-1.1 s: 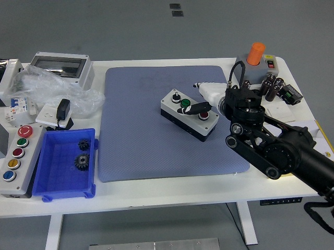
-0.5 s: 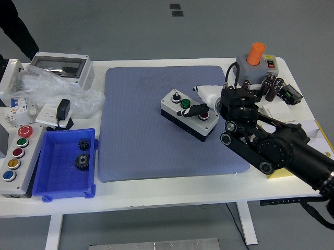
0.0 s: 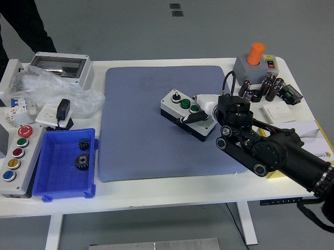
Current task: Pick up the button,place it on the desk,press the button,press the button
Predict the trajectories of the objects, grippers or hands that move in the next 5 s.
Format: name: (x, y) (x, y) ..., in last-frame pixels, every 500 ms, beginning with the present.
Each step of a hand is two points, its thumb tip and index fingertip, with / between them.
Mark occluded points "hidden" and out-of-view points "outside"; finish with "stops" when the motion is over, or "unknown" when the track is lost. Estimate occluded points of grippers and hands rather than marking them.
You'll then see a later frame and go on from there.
grey four-button control box: (189, 115) (188, 115) (184, 118) (179, 116) (167, 114) (159, 124) (165, 124) (166, 127) (169, 130) stops
white five-fingered robot hand: (176, 121)/(194, 98) (174, 123)/(190, 98) (175, 127)/(188, 100) (171, 125)/(182, 97) (163, 127)/(166, 96) (158, 138)/(152, 107) (162, 137)/(158, 107) (164, 140)/(160, 109) (166, 142)/(162, 112) stops
human hand: outside outside (79, 24)/(71, 24) outside (44, 30)/(38, 32) (68, 16)/(64, 20) (41, 34)/(38, 39) outside outside outside outside

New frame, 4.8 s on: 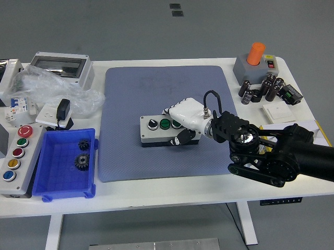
white five-fingered robot hand: (169, 143)/(163, 113) (170, 143)/(163, 112) (169, 141)/(167, 110) (168, 142)/(170, 110) (174, 129)/(180, 96) (190, 125)/(196, 92) (202, 138)/(196, 115) (201, 135)/(191, 118) (200, 138)/(189, 121) (191, 118)/(179, 99) (184, 83)/(183, 64)

